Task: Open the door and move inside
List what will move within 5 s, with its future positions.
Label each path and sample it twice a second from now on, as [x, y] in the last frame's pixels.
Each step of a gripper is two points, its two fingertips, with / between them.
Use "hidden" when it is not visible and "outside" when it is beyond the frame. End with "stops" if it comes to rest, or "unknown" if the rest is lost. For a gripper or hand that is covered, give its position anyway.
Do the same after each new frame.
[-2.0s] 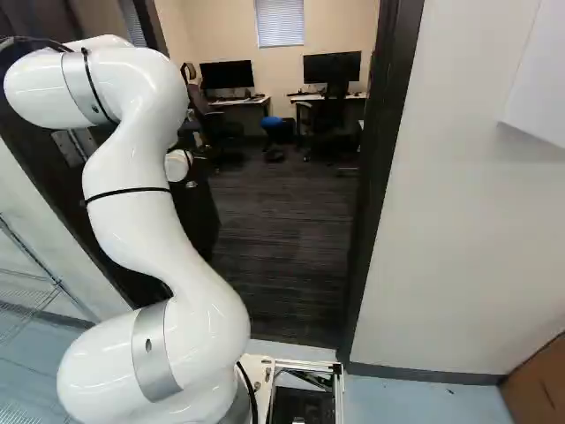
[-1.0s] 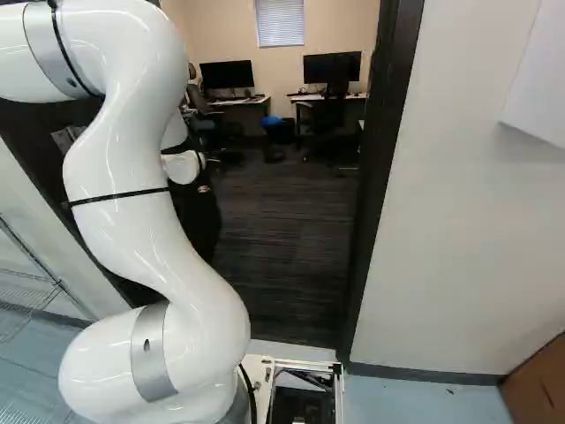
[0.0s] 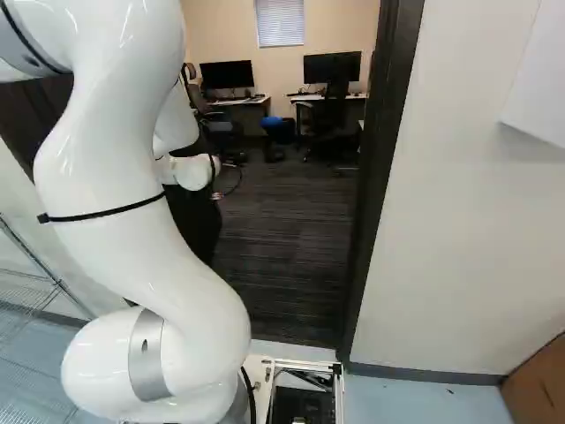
black robot gripper: [187, 133]/[245, 153] [189, 134]/[247, 154] [194, 138]/[253, 159] [200, 145]/[263, 167] [207, 155]/[275, 179] [207, 164]/[279, 191] [207, 170]/[282, 197] stops

